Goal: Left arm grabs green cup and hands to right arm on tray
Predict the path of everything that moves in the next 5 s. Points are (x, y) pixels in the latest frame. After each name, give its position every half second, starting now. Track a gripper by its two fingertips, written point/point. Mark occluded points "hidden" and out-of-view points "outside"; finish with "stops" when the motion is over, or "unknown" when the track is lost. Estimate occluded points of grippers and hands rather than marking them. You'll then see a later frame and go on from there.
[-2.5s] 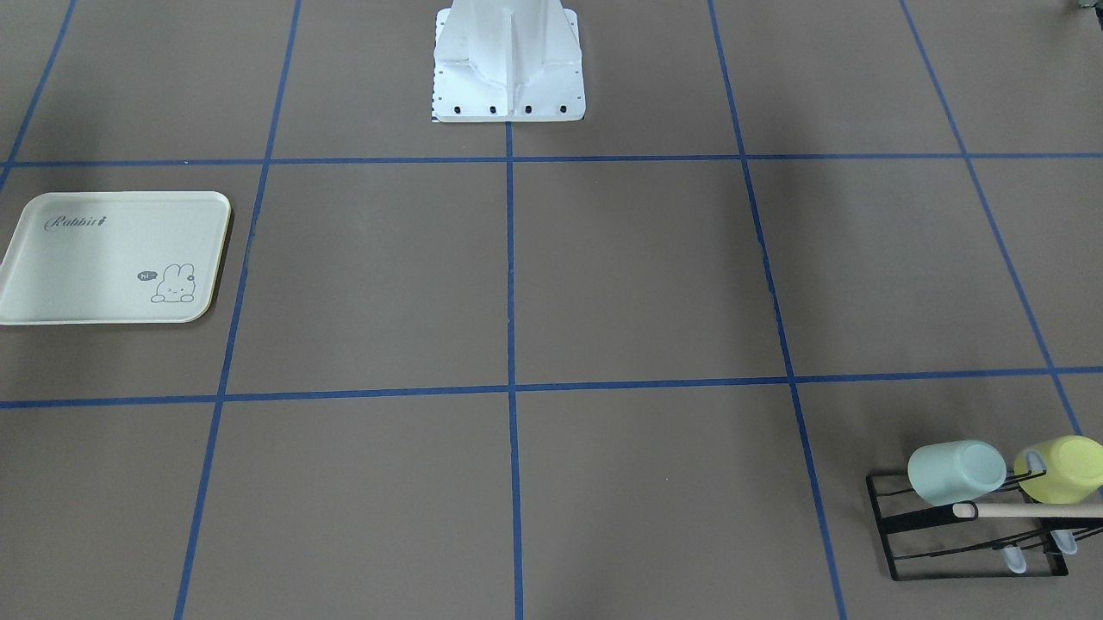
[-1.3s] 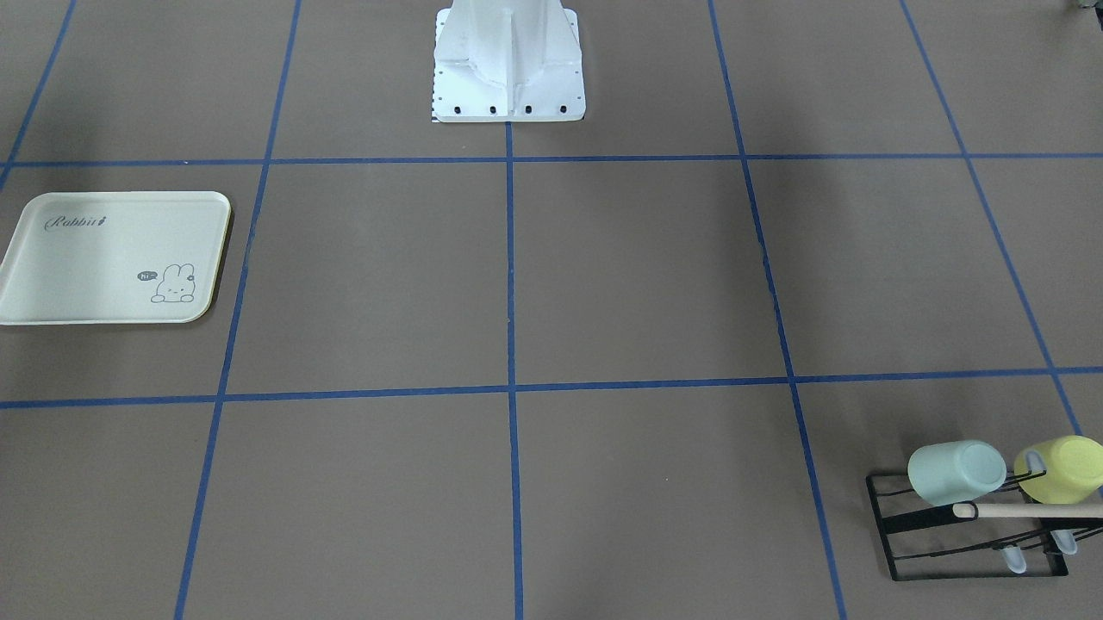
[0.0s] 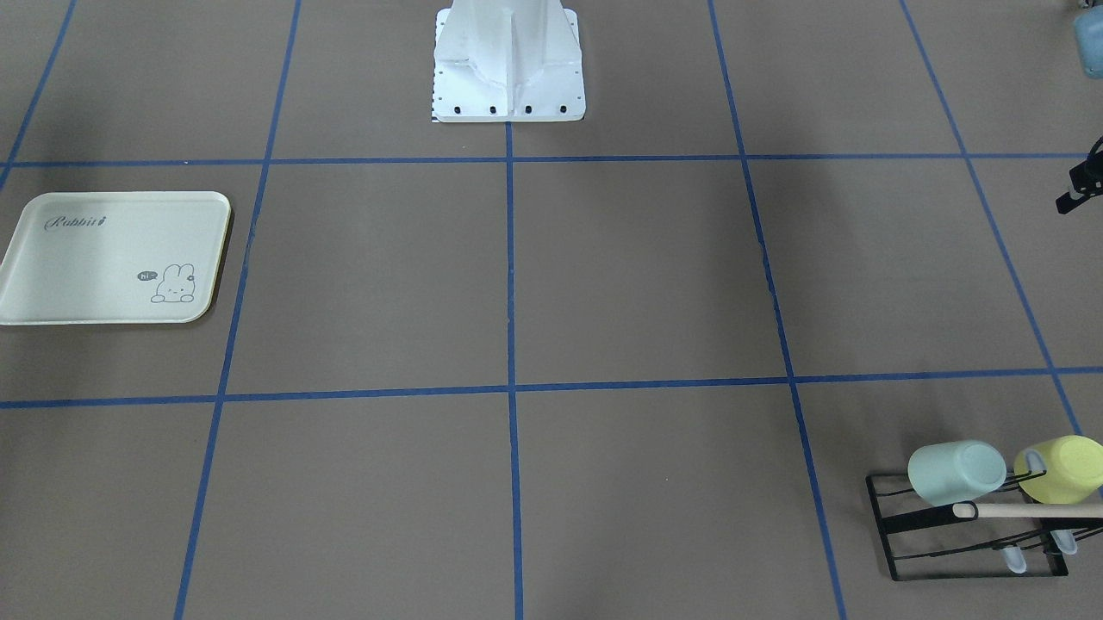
robot's left gripper: outside/(1046, 207) (1088, 229)/(1027, 219) (1041, 275)/(974, 267) (1003, 352)/(932, 345) (993, 403)/(922, 399) (989, 431)/(917, 429) (985, 441)/(914, 439) (985, 451)/(916, 448) (990, 456)/(922, 453) (989, 459)/(924, 457) (997, 464)/(944, 462)

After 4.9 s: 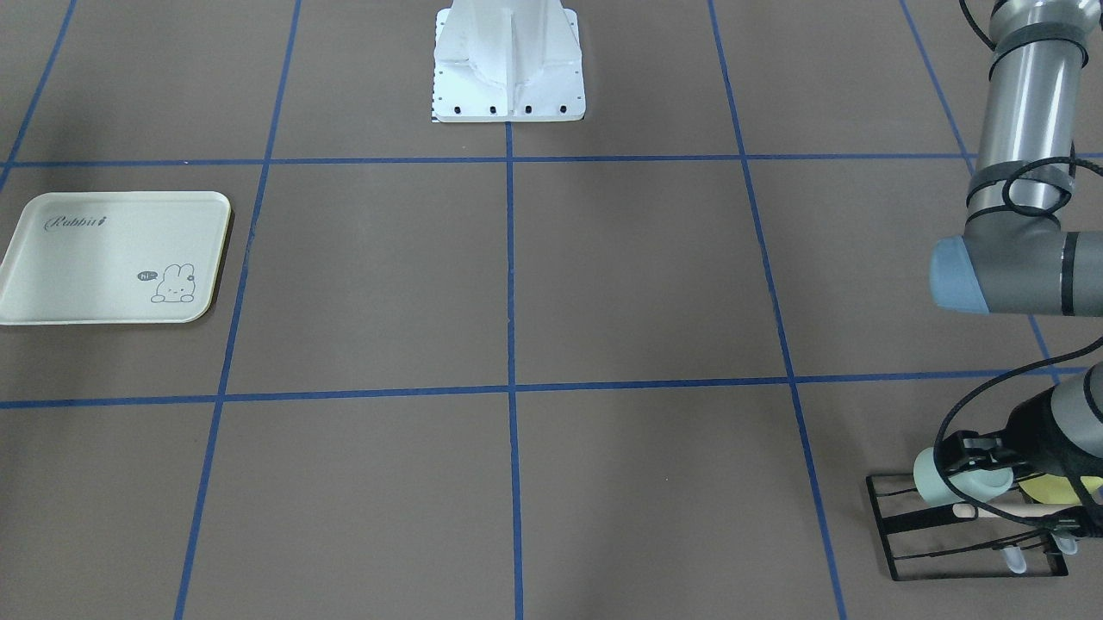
pale green cup: (962, 474) (985, 441) (954, 395) (808, 325) (663, 254) (586, 211) (524, 175) (462, 138) (468, 112) (498, 89) (501, 63)
robot's left gripper: (987, 463)/(935, 461) (1024, 446)/(971, 444) (1023, 377)/(969, 375) (930, 324)/(880, 325) (701, 237)/(656, 238) (586, 172)/(545, 167) (505, 140)/(468, 127) (477, 124)/(449, 109) (509, 103)/(499, 92) (523, 84)/(525, 83) (519, 58)/(526, 60)
robot's right gripper: outside outside outside outside (36, 232)/outside (146, 237)/(87, 266) (256, 217)/(197, 245) (326, 215)/(276, 241) (351, 179)/(320, 211) (382, 119)/(373, 161) (396, 73)/(394, 122)

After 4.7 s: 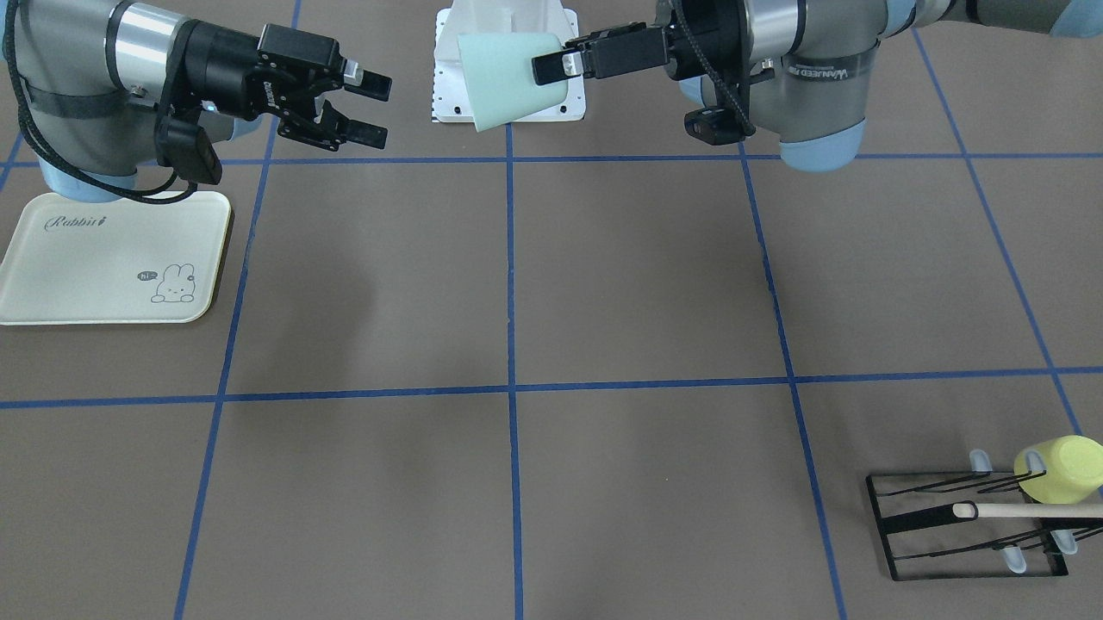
pale green cup: (512, 77) (492, 50) (482, 39) (474, 31) (465, 23) (457, 16) (449, 13) (434, 10) (403, 25) (306, 119) (208, 213)
robot's left gripper: (524, 70)/(531, 72) (506, 44)/(511, 46) (493, 35)/(494, 38) (487, 24)/(488, 26) (482, 11)/(483, 13) (470, 3)/(471, 4) (467, 4)/(467, 6) (467, 4)/(467, 5) (479, 5)/(483, 4) (512, 59)/(518, 47) (560, 146)/(545, 135)
robot's right gripper: (390, 95)/(385, 140) (407, 58)/(406, 109) (425, 47)/(425, 98) (440, 35)/(440, 84) (440, 21)/(444, 64) (441, 18)/(445, 49) (443, 21)/(446, 38) (433, 22)/(433, 25) (412, 28)/(413, 31) (354, 102)/(355, 104) (230, 223)/(230, 225)

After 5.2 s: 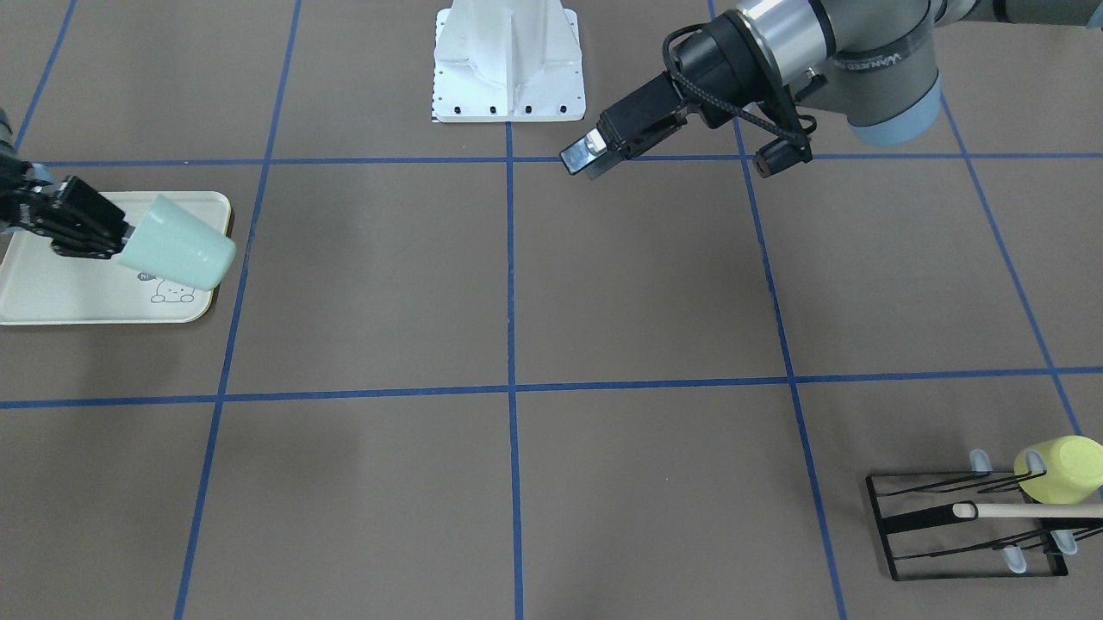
pale green cup: (177, 243) (98, 294) (18, 345) (14, 328) (32, 291) (50, 258) (70, 237) (86, 229) stops
robot's left gripper: (580, 170)/(563, 162) (625, 205)/(608, 204) (637, 213)/(620, 213) (700, 240)/(678, 235) (742, 265)/(703, 263) (786, 262)/(736, 262) (792, 251)/(740, 252) (790, 250)/(737, 249) (789, 245)/(735, 244) (788, 244)/(735, 243) (801, 246)/(747, 245)
robot's right gripper: (172, 252)/(172, 253) (31, 295)/(30, 295) outside outside outside (9, 256)/(6, 257) (38, 241)/(35, 241) (58, 234)/(55, 235) (66, 235)/(63, 236) (81, 231)/(61, 238) (68, 217)/(2, 240)

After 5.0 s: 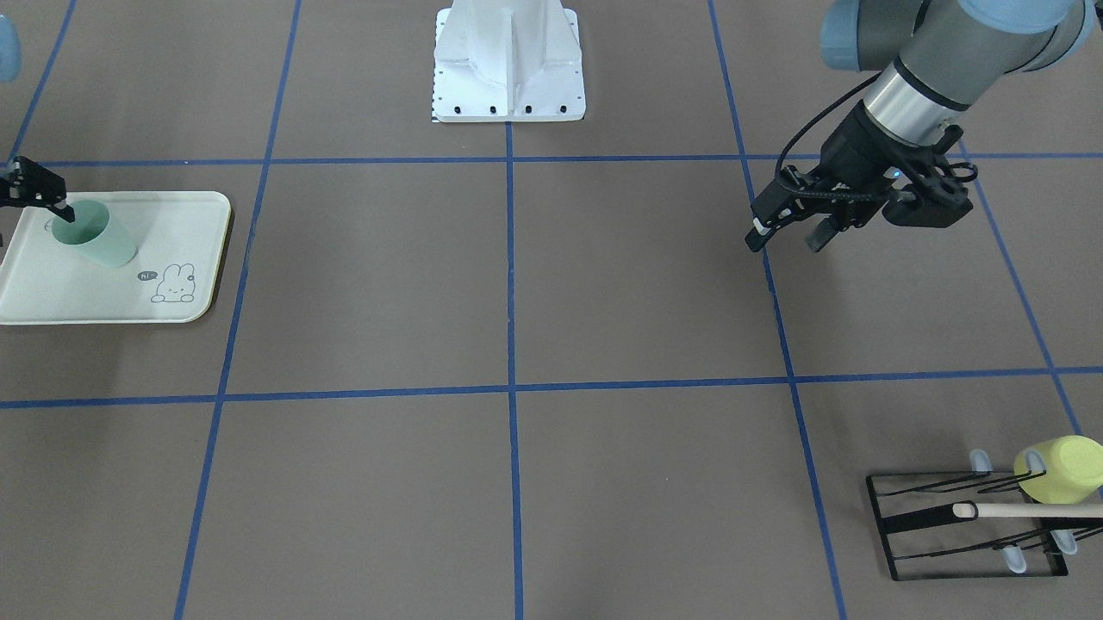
robot's left gripper: (804, 247)/(750, 245) (941, 244)/(877, 237) (1091, 217)/(1020, 206) outside/(1072, 192) outside/(1086, 191) outside/(1100, 181) outside stops
robot's right gripper: (64, 217)/outside outside outside outside outside outside stops

